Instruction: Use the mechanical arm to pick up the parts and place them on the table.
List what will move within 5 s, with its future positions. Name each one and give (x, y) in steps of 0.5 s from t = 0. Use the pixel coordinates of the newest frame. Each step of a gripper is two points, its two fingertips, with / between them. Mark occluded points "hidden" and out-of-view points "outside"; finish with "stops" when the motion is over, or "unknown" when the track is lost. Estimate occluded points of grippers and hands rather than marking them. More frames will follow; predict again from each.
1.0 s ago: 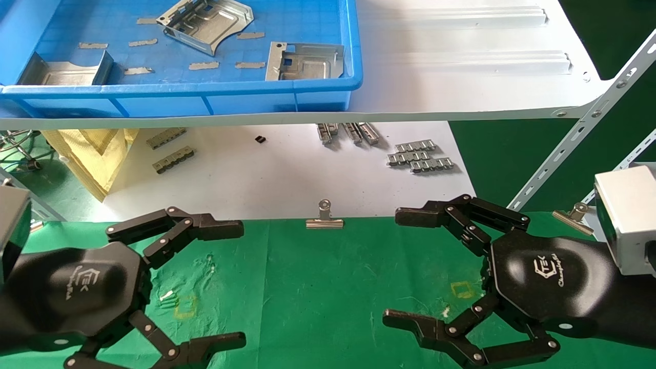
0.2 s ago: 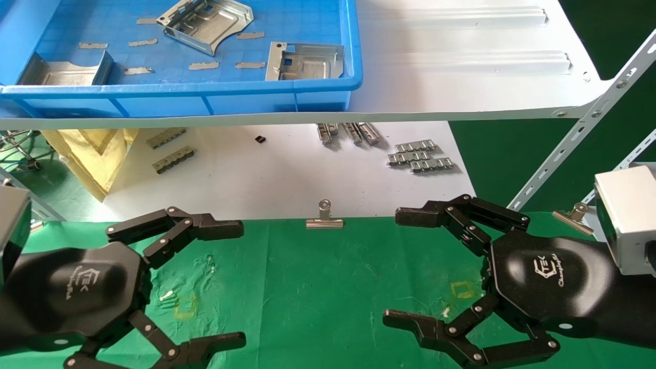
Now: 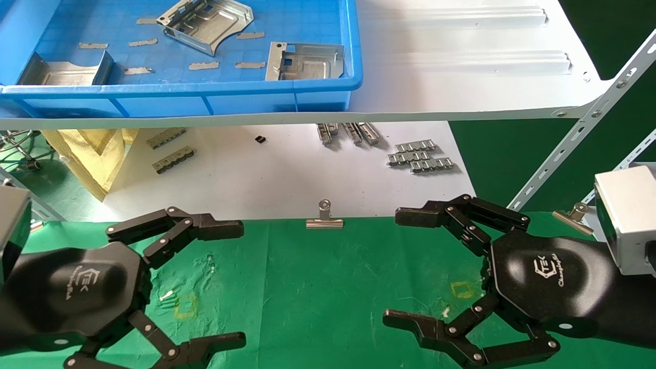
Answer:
robot's left gripper: (220, 347)/(224, 255) (220, 347)/(224, 255) (220, 347)/(224, 255) (220, 347)/(224, 255) (220, 347)/(224, 255) (222, 283)/(218, 201) (218, 46)/(188, 1) (197, 10)/outside (195, 21)/outside (200, 21)/(174, 7) (191, 13)/(181, 7)
robot's right gripper: (358, 320)/(367, 223) (357, 320)/(366, 223) (353, 312)/(361, 228) (345, 291)/(351, 242) (343, 272)/(345, 258) (343, 267)/(344, 262) (343, 267)/(344, 262) (343, 276)/(346, 254) (347, 298)/(354, 237) (355, 316)/(364, 226) (358, 320)/(367, 223)

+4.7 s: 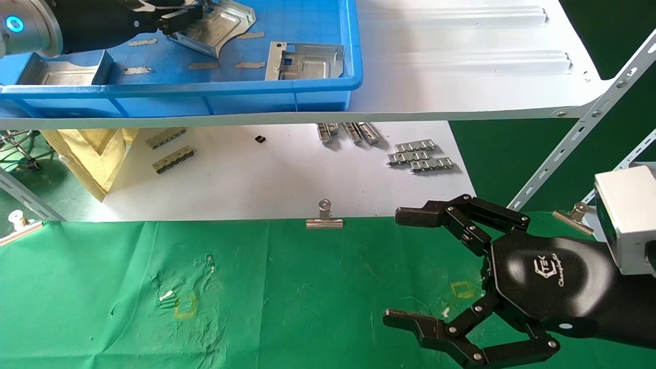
stamped metal bracket: (211, 27) (216, 11) (224, 14) (219, 81) (195, 210) (183, 316) (177, 312) (183, 309) stops
robot's left gripper: (198, 20)/(179, 9) (190, 2)/outside outside (196, 7)/outside (193, 193)/(193, 183) (184, 288)/(186, 280) (177, 291)/(179, 284) (186, 279)/(187, 266) (188, 252)/(183, 221) (191, 266)/(184, 216) (203, 282)/(199, 220)

